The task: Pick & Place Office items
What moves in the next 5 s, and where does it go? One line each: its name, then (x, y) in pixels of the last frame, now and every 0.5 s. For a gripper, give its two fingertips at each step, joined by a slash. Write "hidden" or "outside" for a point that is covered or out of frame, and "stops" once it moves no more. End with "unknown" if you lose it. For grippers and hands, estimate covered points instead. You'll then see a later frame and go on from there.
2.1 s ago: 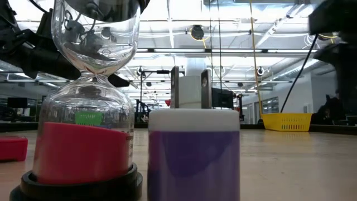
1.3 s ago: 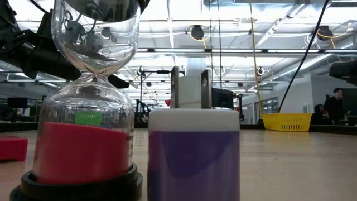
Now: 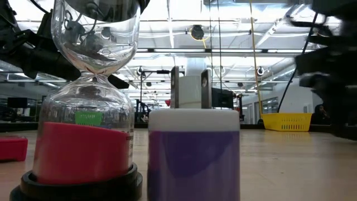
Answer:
small flat black item: (350, 133) (306, 121) (296, 132) (296, 132) (296, 132) (289, 118) (280, 104) (282, 108) (286, 118) stops
robot's left gripper: (130, 85)/(130, 85) (130, 86)/(130, 85) (132, 71)/(132, 70) (132, 72)/(131, 72) (130, 79)/(130, 79) stops
robot's right gripper: outside/(349, 135) (292, 119)/(295, 116) (282, 130)/(288, 128) (284, 125)/(292, 123) (296, 138)/(302, 135) (291, 125)/(294, 125) (273, 102)/(279, 101) (276, 114)/(284, 113) (278, 113)/(287, 112) (280, 120)/(288, 120) (279, 121)/(291, 121)

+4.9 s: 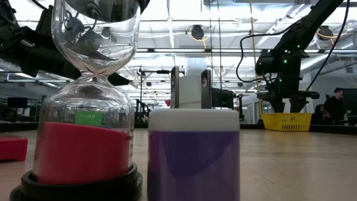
robot's left gripper: (130, 81)/(130, 81) (130, 81)/(129, 81) (129, 83)/(129, 83) (130, 95)/(130, 95) (130, 101)/(131, 101) (121, 109)/(122, 109) (113, 115)/(116, 115) (105, 122)/(110, 123) (105, 131)/(107, 134) (104, 133)/(104, 135) (138, 112)/(138, 113)
robot's right gripper: (279, 121)/(291, 121) (277, 117)/(288, 116) (249, 89)/(249, 89) (241, 79)/(241, 79) (240, 75)/(240, 75) stops

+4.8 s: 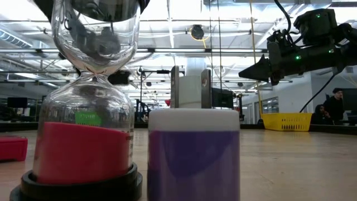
small flat blue item: hidden hidden hidden (231, 131) (232, 132) (232, 132) (232, 132) (232, 132) hidden hidden (271, 92)
robot's left gripper: (113, 128)/(113, 130) (176, 112)/(179, 110) (219, 128)/(219, 133) (221, 124)/(221, 132) (177, 123)/(176, 124) (156, 90)/(156, 90) (154, 91)/(154, 91) (154, 93)/(154, 93) (154, 95)/(154, 95) stops
robot's right gripper: (239, 74)/(239, 74) (239, 74)/(239, 74) (239, 74)/(239, 74) (239, 76)/(239, 76) (240, 80)/(240, 80) (233, 81)/(233, 82) (231, 110)/(231, 110) (229, 123)/(227, 122) (231, 137)/(229, 136) (226, 134)/(224, 133) (251, 95)/(256, 94)

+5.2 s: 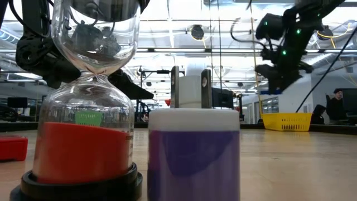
small flat blue item: (271, 92) (283, 111) hidden hidden hidden hidden hidden hidden hidden hidden hidden
purple and white charger plug: (194, 152) (194, 152) (194, 152) (194, 152) (194, 152) (194, 152) (194, 152) (194, 152) (194, 152) (186, 152) (188, 145)
robot's left gripper: (154, 96)/(154, 96) (154, 96)/(154, 95) (154, 95)/(154, 95) (157, 94)/(156, 94) (153, 105)/(152, 105) (152, 105)/(152, 105) (151, 108)/(151, 109) (149, 111)/(148, 111) stops
robot's right gripper: (269, 94)/(276, 93) (280, 112)/(289, 111) (280, 119)/(291, 117) (270, 105)/(281, 104) (245, 97)/(245, 97) (248, 86)/(248, 86) (254, 74)/(246, 81) outside/(211, 48) (224, 65)/(183, 112) (215, 138)/(174, 153) (215, 130)/(188, 139)

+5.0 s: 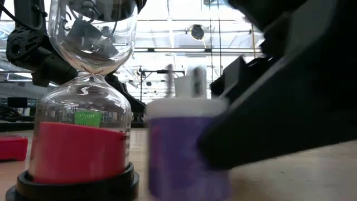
purple and white charger plug: (188, 145) (208, 113) (138, 124) (127, 129) (128, 130) (128, 130) (128, 130) (131, 127) (105, 91) (61, 59) hidden
robot's left gripper: (147, 110)/(147, 110) (147, 110)/(146, 110) (125, 90)/(124, 90) (125, 84)/(124, 83) (127, 82)/(126, 82) (136, 79)/(128, 73) (143, 105)/(125, 105) (142, 131)/(131, 135) (139, 105)/(131, 105) (37, 35)/(5, 16) outside
robot's right gripper: (215, 130)/(188, 139) (213, 110)/(211, 114) (130, 116)/(133, 118) (121, 107)/(130, 110) (209, 98)/(208, 99) (231, 85)/(231, 85) (231, 86)/(231, 86) (231, 87)/(231, 87) stops

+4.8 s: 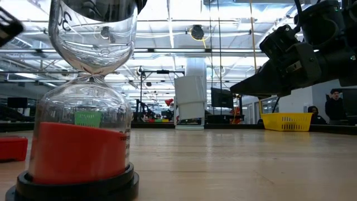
robot's left gripper: outside outside outside outside outside (27, 60)/(25, 59) (70, 57)/(68, 55) (28, 63)/(21, 59) (12, 93)/outside outside outside

